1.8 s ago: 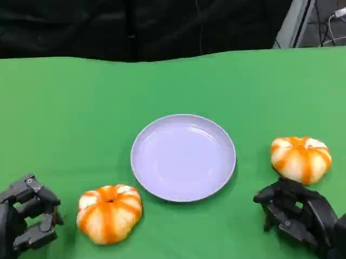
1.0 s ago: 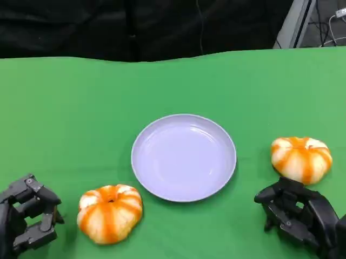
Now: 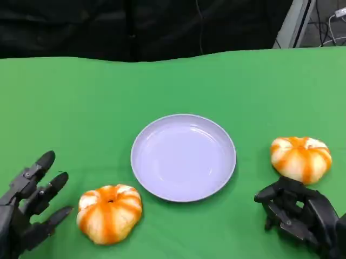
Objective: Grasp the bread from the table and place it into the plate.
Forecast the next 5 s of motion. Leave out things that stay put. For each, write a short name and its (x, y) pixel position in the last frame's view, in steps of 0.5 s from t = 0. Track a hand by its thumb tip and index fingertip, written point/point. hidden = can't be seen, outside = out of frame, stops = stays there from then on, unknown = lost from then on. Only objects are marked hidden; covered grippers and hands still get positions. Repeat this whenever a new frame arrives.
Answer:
orange-striped bread bun: (109, 214) (109, 214) (109, 214) (109, 213) (112, 208) (113, 208) (114, 206) (115, 202) (113, 199) (104, 188) (98, 170)
left robot hand: (71, 209)/(52, 153) (91, 227)/(79, 159) (106, 241)/(109, 170) (118, 243)/(123, 184) (128, 233)/(133, 182) (128, 229)/(136, 184) (128, 225)/(137, 186) (128, 221)/(136, 187) (128, 219)/(135, 186) (121, 210)/(125, 176) (115, 195)/(118, 161)

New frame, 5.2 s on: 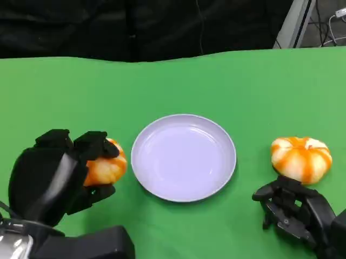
orange-striped bread bun: (97, 163) (119, 155) (140, 150) (155, 150) (171, 150) (179, 153) (181, 157) (180, 173) stops
left robot hand: (114, 189)/(117, 154) (134, 180)/(140, 147) (152, 174)/(161, 143) (167, 175)/(176, 143) (182, 175)/(191, 143) (189, 177)/(201, 145) (191, 179)/(208, 148) (197, 176)/(205, 129) (197, 173)/(202, 122) (181, 158)/(183, 102) (146, 150)/(137, 109)

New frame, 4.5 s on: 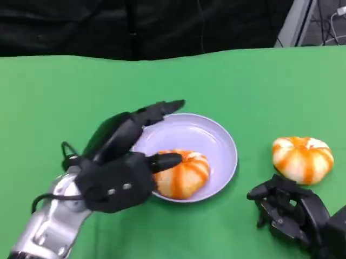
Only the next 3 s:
left robot hand: (181, 158)/(183, 102) (146, 150)/(137, 109) (111, 143)/(91, 117) (76, 165)/(49, 143) (70, 175)/(45, 156) (71, 182)/(51, 173) (69, 191)/(53, 203)

